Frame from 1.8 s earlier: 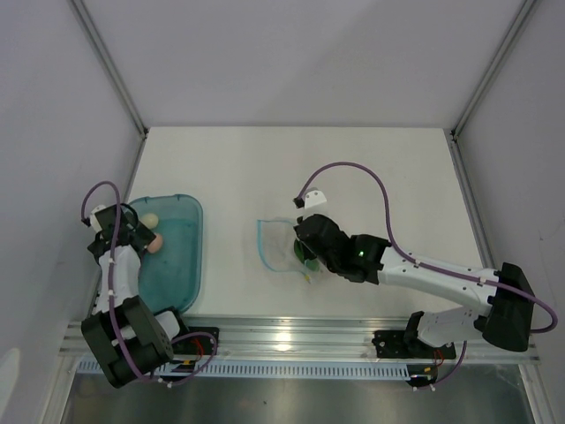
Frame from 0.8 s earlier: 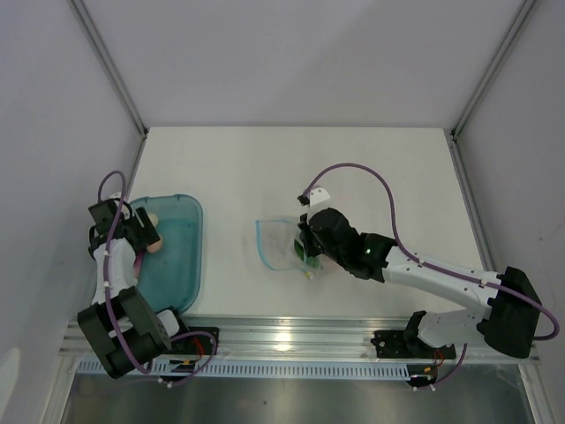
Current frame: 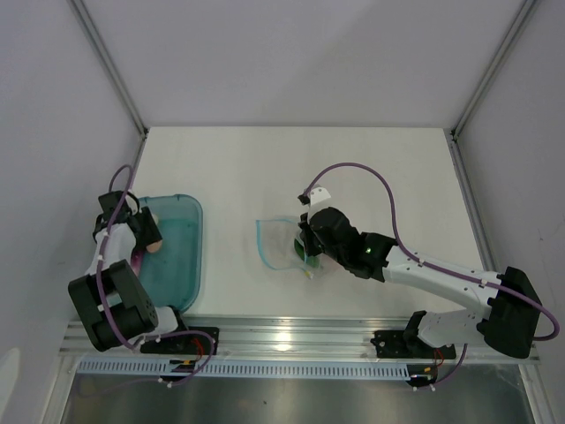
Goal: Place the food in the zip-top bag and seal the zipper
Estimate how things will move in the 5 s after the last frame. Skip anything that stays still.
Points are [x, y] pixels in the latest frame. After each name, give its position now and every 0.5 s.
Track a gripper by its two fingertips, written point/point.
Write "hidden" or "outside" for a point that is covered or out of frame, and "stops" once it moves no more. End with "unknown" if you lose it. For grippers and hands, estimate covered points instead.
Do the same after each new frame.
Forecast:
clear zip-top bag with blue zipper: [296, 248] [295, 248] [295, 249] [294, 250] [294, 249] [296, 248] [302, 248] [306, 249] [309, 249] stops
brown egg: [154, 243] [154, 243] [154, 242] [153, 241] [154, 237] [162, 220] [197, 212] [242, 223] [270, 238] [289, 257] [292, 256]
orange food piece: hidden hidden hidden hidden hidden hidden [334, 249] [337, 251] [339, 254] [341, 258] [342, 260]
robot's left gripper: [141, 247]/[158, 239] [146, 246]/[161, 240] [146, 244]/[161, 239] [146, 244]/[160, 239] [148, 240]/[162, 235] [154, 228]/[168, 222] [189, 216]/[201, 213] [242, 223]/[252, 224] [269, 232]/[278, 234] [276, 239]/[297, 242] [253, 217]/[277, 223]
robot's right gripper: [301, 235]/[301, 235] [300, 236]/[300, 236] [300, 236]/[300, 236] [299, 238]/[299, 238] [299, 237]/[299, 237] [298, 234]/[298, 234] [306, 235]/[306, 235] [309, 234]/[309, 234] [311, 234]/[311, 234] [313, 231]/[313, 231] [315, 232]/[315, 232]

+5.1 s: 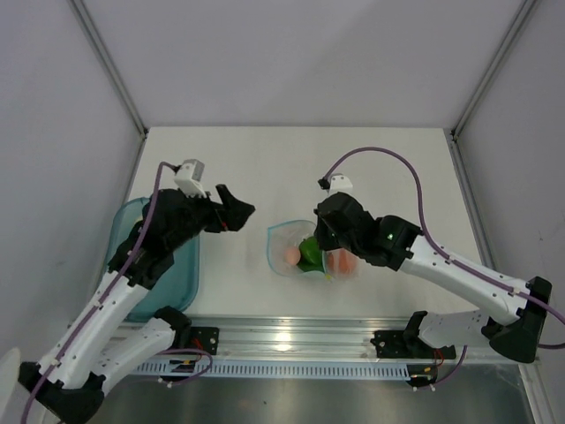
robot's left gripper: [226, 206]/[252, 206] [162, 213]/[188, 197] [150, 230]/[167, 206] [144, 243]/[152, 222] [141, 241]/[147, 219] [140, 246]/[143, 227] [145, 244]/[145, 221] [150, 243]/[148, 223] [146, 237]/[143, 215] [143, 228]/[140, 205] [146, 226]/[146, 205]
robot's right gripper: [316, 233]/[316, 233] [314, 237]/[314, 237] [309, 236]/[309, 236] [315, 232]/[315, 232] [313, 232]/[313, 232] [312, 232]/[312, 232] [314, 234]/[314, 234] [315, 240]/[315, 240] [315, 245]/[315, 245] stops

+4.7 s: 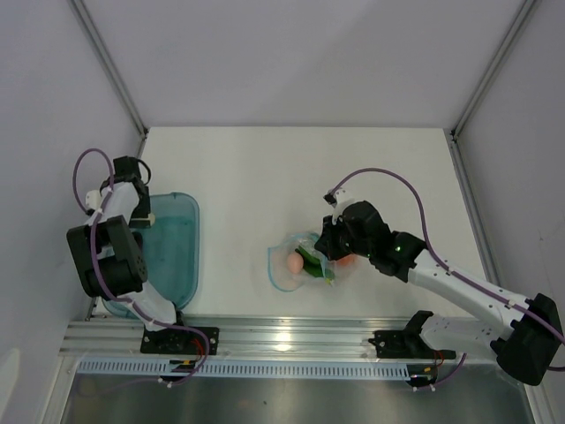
clear zip-top bag with blue zipper: [313, 260] [313, 261] [314, 261] [313, 263] [311, 266] [309, 267] [309, 265] [308, 262] [306, 259] [303, 257] [296, 257]
brown egg: [295, 263] [295, 264] [296, 264] [297, 267] [295, 271] [293, 273] [293, 272] [291, 270] [289, 268] [285, 267] [274, 271]
purple eggplant: [135, 260] [135, 260] [135, 260] hidden hidden hidden hidden [155, 247] [211, 237] [265, 226] [276, 223]
green vegetables: [314, 262] [315, 263] [316, 264] [316, 265] [315, 267] [313, 268] [312, 267] [311, 265] [308, 263] [305, 263] [295, 262]
orange food piece: [344, 254] [345, 254] [345, 254] [346, 255] [344, 258] [342, 261] [341, 261] [340, 261] [338, 262] [335, 263] [324, 266]
robot's left gripper: [144, 225]/[142, 204] [144, 233]/[145, 210] [127, 228]/[137, 204] [118, 254]/[139, 237] [122, 258]/[144, 248] [125, 251]/[141, 246] [127, 248]/[139, 244] [134, 237]/[146, 231] [206, 195]/[215, 192] [258, 218]/[264, 220] [268, 212]/[275, 214]
robot's right gripper: [316, 245]/[316, 245] [317, 246]/[317, 246] [318, 247]/[318, 247] [314, 246]/[314, 246] [306, 252]/[306, 252] [307, 251]/[307, 251] [308, 250]/[308, 250] [306, 245]/[306, 245] [305, 241]/[305, 241] [301, 241]/[301, 241] [297, 235]/[297, 235]

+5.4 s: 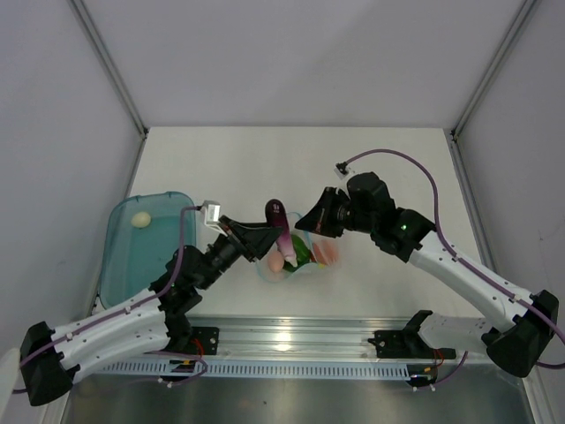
clear zip-top bag with blue zipper: [299, 249] [304, 250] [304, 250] [302, 251] [303, 253] [305, 254] [305, 254] [308, 255] [312, 258] [315, 257] [318, 257]
brown egg: [275, 261] [281, 268] [282, 273] [282, 271] [284, 271] [285, 272] [285, 273] [287, 273] [290, 276] [294, 275] [298, 273]
purple eggplant: [281, 232] [289, 239] [302, 262] [304, 262] [306, 263] [307, 264] [307, 264] [308, 266] [310, 268] [313, 267] [316, 266]
green vegetables: [298, 252] [302, 254] [300, 250] [300, 254] [301, 257] [302, 258] [303, 259] [305, 262] [312, 268] [316, 266] [320, 264]
orange food piece: [325, 252] [329, 251] [330, 248] [330, 253] [332, 257] [333, 258] [334, 259] [335, 259] [335, 259] [338, 257] [341, 255]
robot's left gripper: [275, 223]/[281, 226] [283, 232]/[290, 235] [282, 240]/[299, 253] [266, 233]/[285, 245] [193, 213]/[222, 206] [160, 233]/[184, 210] [150, 242]/[161, 214] [159, 251]/[159, 227] [155, 246]/[150, 224] [145, 239]/[140, 217] [120, 219]/[133, 196]
robot's right gripper: [296, 225]/[296, 225] [296, 226]/[296, 226] [297, 223]/[297, 223] [298, 225]/[298, 225] [305, 230]/[305, 230] [308, 234]/[308, 234] [309, 234]/[309, 234] [318, 231]/[318, 231] [322, 237]/[322, 237] stops

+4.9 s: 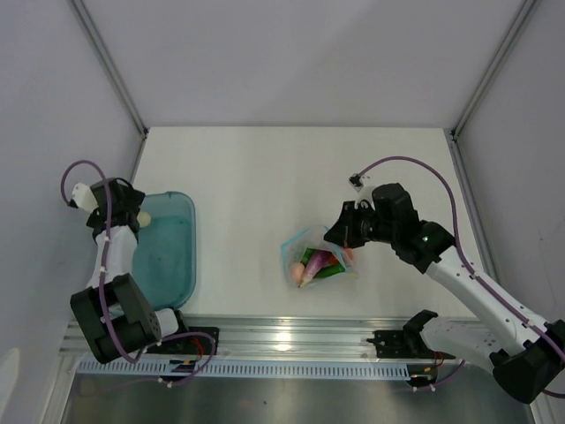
robot's left gripper: [123, 221]/[134, 197] [121, 223]/[143, 211] [126, 225]/[150, 217] [128, 216]/[153, 211] [126, 204]/[147, 200] [127, 210]/[146, 207] [125, 214]/[146, 211] [127, 229]/[140, 227] [133, 223]/[150, 221] [131, 222]/[154, 220] [129, 219]/[151, 217]
robot's right gripper: [325, 236]/[325, 236] [326, 241]/[326, 241] [323, 246]/[323, 246] stops

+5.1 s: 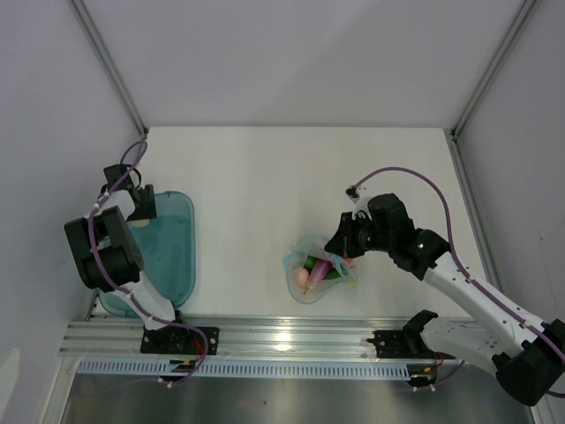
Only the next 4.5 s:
white egg: [139, 220] [138, 220] [144, 234] [173, 275] [164, 279] [171, 276] stops
robot's left gripper: [129, 219]/[151, 217] [131, 217]/[147, 215] [138, 218]/[139, 217] [135, 223]/[149, 221] [144, 231]/[161, 221] [153, 263]/[170, 247] [161, 282]/[174, 262] [166, 290]/[178, 272] [165, 288]/[176, 270] [166, 283]/[174, 269]

